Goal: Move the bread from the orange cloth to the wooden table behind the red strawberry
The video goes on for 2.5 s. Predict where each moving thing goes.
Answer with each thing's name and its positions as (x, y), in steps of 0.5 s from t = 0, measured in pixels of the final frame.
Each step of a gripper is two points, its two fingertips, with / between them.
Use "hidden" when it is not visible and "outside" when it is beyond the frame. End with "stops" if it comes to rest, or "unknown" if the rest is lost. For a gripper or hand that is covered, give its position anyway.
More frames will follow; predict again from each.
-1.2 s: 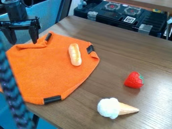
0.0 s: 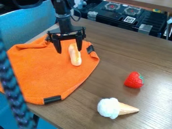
toy bread loaf: (75, 54) (73, 55) (76, 55) (98, 56) (120, 57) (142, 58)
black robot gripper: (60, 53)/(80, 51) (64, 61)/(80, 59) (69, 62)/(84, 61) (91, 63)/(105, 62) (112, 63)/(127, 63) (133, 64)/(149, 64)

